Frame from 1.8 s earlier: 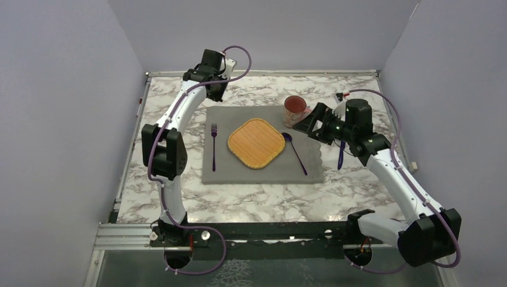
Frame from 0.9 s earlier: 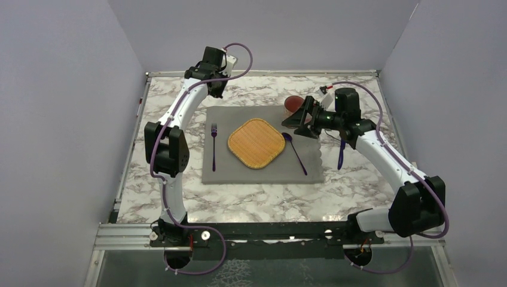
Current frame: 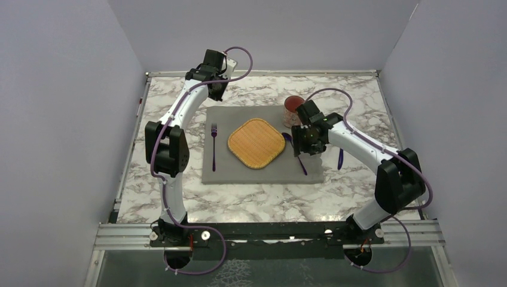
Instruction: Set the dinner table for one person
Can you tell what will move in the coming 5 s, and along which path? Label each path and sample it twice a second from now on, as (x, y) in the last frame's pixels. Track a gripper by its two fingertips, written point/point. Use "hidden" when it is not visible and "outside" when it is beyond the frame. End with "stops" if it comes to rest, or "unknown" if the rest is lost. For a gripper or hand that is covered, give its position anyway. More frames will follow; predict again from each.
robot's right gripper: (296, 154)/(311, 153) (297, 155)/(309, 154) (296, 157)/(304, 155) (292, 156)/(299, 155) (295, 155)/(296, 155) (297, 155)/(297, 155) (291, 153)/(291, 153) (286, 156)/(286, 156) (287, 155)/(289, 155) (290, 156)/(292, 156) (297, 141)/(300, 141)

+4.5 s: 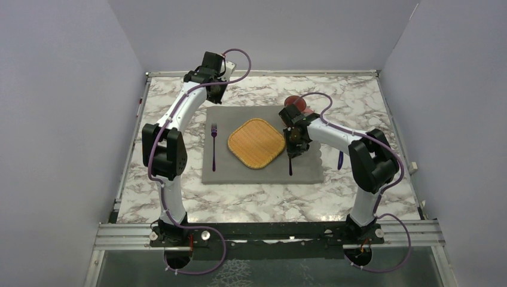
robot's left gripper: (216, 101)/(216, 101) (216, 102)/(216, 102) (217, 104)/(217, 104) (218, 105)/(218, 105) (215, 106)/(222, 109) stops
robot's right gripper: (290, 156)/(293, 156) (298, 141)/(302, 141) (317, 147)/(331, 151) (329, 153)/(341, 157) (333, 154)/(346, 159) (337, 153)/(349, 158) (337, 151)/(346, 154) (340, 152)/(342, 153) (343, 154)/(343, 154) (339, 157)/(348, 160) (339, 161)/(344, 163)

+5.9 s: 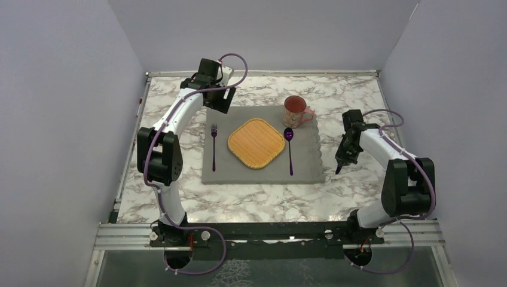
robot's left gripper: (210, 104)/(227, 110) (211, 102)/(228, 108) (211, 102)/(228, 108) (211, 101)/(228, 108) (211, 101)/(227, 108) (211, 101)/(227, 108) (211, 101)/(228, 107) (214, 97)/(231, 104) (243, 97)/(256, 111) (276, 108)/(286, 124) (298, 124)/(308, 139)
robot's right gripper: (340, 165)/(340, 165) (336, 161)/(346, 166) (340, 156)/(350, 160) (340, 155)/(349, 158) (342, 155)/(344, 156) (343, 156)/(345, 157) (344, 155)/(344, 155) (342, 154)/(349, 157) (345, 149)/(352, 153) (350, 151)/(358, 156) (351, 149)/(358, 154)

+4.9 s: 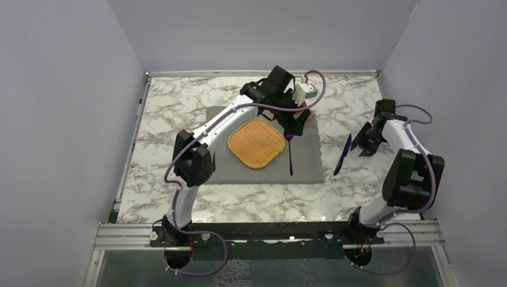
robot's left gripper: (292, 120)/(302, 134) (306, 136)/(316, 153) (311, 147)/(321, 163) (314, 146)/(325, 162) (311, 142)/(322, 159) (307, 138)/(318, 155) (306, 138)/(318, 154) (306, 138)/(317, 155) (304, 139)/(315, 155) (297, 130)/(310, 146) (297, 131)/(310, 146)
robot's right gripper: (352, 149)/(360, 155) (351, 141)/(359, 146) (348, 141)/(354, 146) (347, 144)/(354, 148) (344, 142)/(351, 146) (342, 142)/(349, 145) (345, 147)/(348, 148) (344, 144)/(345, 144) (343, 151)/(346, 152) (339, 167)/(345, 169) (335, 171)/(341, 173)

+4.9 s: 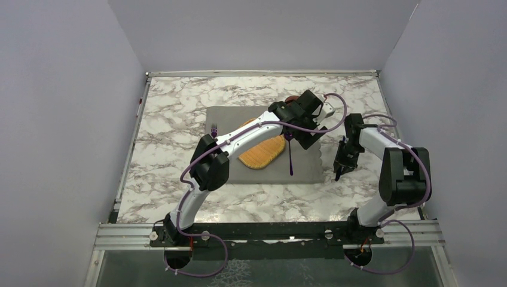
blue knife: (341, 159) (341, 159) (341, 159) (338, 156) (330, 152) (317, 153) (304, 155) stops
robot's left gripper: (297, 130)/(310, 146) (294, 130)/(307, 145) (293, 127)/(307, 142) (294, 128)/(308, 143) (290, 118)/(305, 133) (276, 103)/(293, 116) (269, 96)/(286, 108) (266, 95)/(283, 106) stops
robot's right gripper: (336, 171)/(342, 173) (335, 171)/(341, 173) (336, 171)/(340, 173) (335, 167)/(338, 168) (328, 163)/(331, 164) (314, 164)/(318, 165) (304, 169)/(307, 169) stops

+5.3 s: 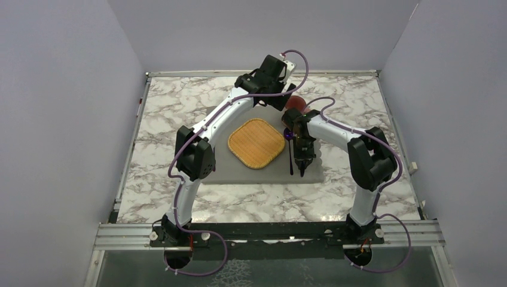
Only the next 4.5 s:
robot's left gripper: (263, 94)/(281, 104) (264, 93)/(282, 104) (264, 93)/(282, 104) (264, 93)/(282, 104) (264, 93)/(282, 103) (228, 68)/(249, 76) (187, 78)/(209, 83) (186, 94)/(207, 98) (182, 91)/(205, 95) (178, 95)/(202, 99)
robot's right gripper: (301, 167)/(305, 167) (302, 167)/(305, 167) (301, 168)/(307, 168) (303, 166)/(310, 166) (321, 145)/(329, 147) (327, 145)/(335, 148) (319, 133)/(335, 138) (309, 121)/(332, 127) (302, 109)/(327, 114) (301, 112)/(326, 117)

